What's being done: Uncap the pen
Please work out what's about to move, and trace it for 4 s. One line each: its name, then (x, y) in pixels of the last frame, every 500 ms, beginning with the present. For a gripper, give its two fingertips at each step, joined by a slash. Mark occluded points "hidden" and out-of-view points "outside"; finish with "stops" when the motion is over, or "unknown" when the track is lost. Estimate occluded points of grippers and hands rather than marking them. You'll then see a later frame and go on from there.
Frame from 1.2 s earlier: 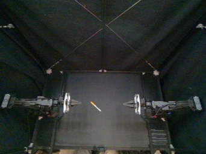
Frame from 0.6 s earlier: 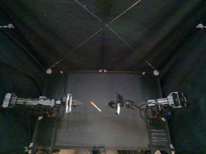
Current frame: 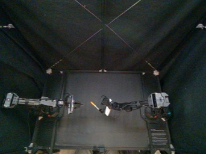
white pen with orange cap: (96, 106) (96, 106) (96, 106) (95, 107) (95, 107) (95, 106) (92, 105) (90, 104) (90, 103)
robot's right gripper: (100, 112)/(103, 105) (99, 112)/(101, 106) (99, 111)/(102, 106) (100, 112)/(102, 107) (100, 112)/(101, 109) (99, 109)/(99, 106) (96, 108)/(97, 104) (95, 108)/(95, 105) (95, 108)/(95, 105)

